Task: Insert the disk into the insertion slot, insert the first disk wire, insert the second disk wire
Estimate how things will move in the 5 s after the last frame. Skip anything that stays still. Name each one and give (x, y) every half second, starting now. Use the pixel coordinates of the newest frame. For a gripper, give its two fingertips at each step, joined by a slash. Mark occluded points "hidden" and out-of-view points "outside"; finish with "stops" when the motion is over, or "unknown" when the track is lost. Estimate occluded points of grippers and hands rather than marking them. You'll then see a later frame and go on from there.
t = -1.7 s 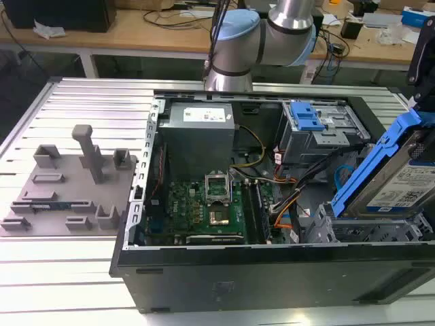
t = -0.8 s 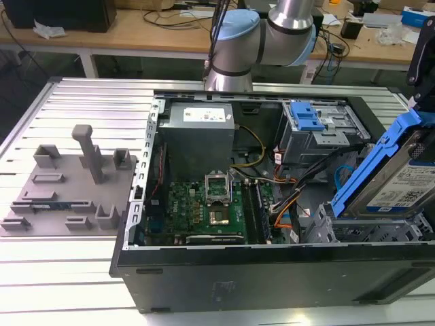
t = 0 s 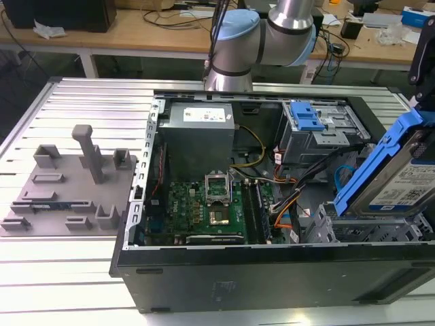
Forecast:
hard disk in blue caddy: (409, 168) (409, 167) (409, 166) (408, 165) (406, 165) (405, 165) (403, 165) (402, 163) (401, 162) stops
gripper: (409, 135)/(423, 154) (412, 134)/(427, 153) (408, 134)/(422, 152) (406, 132)/(420, 151) (405, 133)/(418, 152) (403, 133)/(416, 152) (403, 133)/(415, 152) (402, 133)/(414, 152) (399, 130)/(411, 148) stops

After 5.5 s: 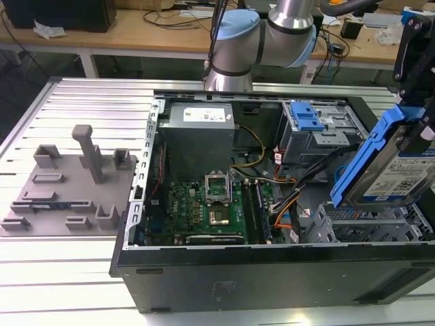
hard disk in blue caddy: (398, 160) (398, 161) (397, 162) (396, 163) (395, 164) (394, 165) (394, 166) (393, 167) (392, 168) stops
gripper: (396, 130)/(409, 148) (396, 131)/(408, 149) (395, 132)/(407, 150) (393, 132)/(405, 150) (391, 134)/(403, 151) (390, 135)/(402, 153) (390, 136)/(402, 154) (389, 138)/(401, 155) (388, 139)/(400, 157) (387, 141)/(399, 159) (387, 143)/(398, 160)

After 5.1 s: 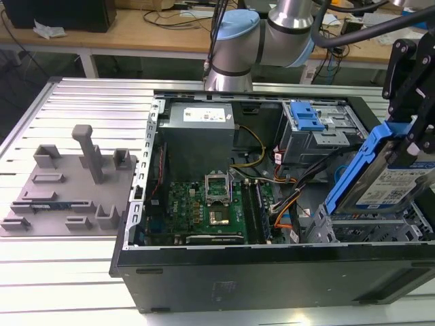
hard disk in blue caddy: (390, 170) (389, 172) (388, 174) (388, 177) (387, 180) (386, 182) (384, 185) (381, 190) (376, 197) (353, 227) (353, 227)
gripper: (387, 143)/(398, 161) (386, 145)/(397, 162) (384, 147)/(396, 164) (383, 149)/(394, 167) (382, 151)/(393, 169) (379, 156)/(390, 173) (376, 160)/(386, 178) (372, 165)/(382, 182) (369, 170)/(379, 187) (367, 166)/(381, 191) (367, 163)/(383, 193)

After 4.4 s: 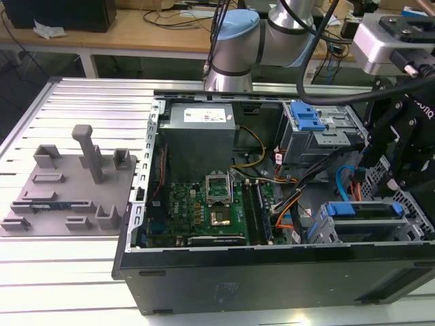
gripper: (367, 166)/(381, 191) (367, 163)/(383, 193) (367, 163)/(383, 193) (367, 163)/(383, 193) (367, 163)/(383, 193) (365, 161)/(381, 189) (366, 165)/(386, 190) (370, 171)/(392, 193) (369, 164)/(392, 183) (367, 151)/(388, 167) (379, 149)/(400, 164)

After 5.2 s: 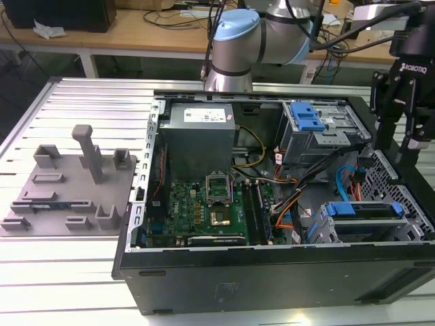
gripper: (383, 148)/(405, 163) (385, 149)/(407, 163) (380, 153)/(397, 166) (371, 147)/(387, 159) (364, 140)/(377, 149) (365, 146)/(376, 154) (363, 149)/(375, 158) (363, 154)/(375, 162) (366, 157)/(378, 164) stops

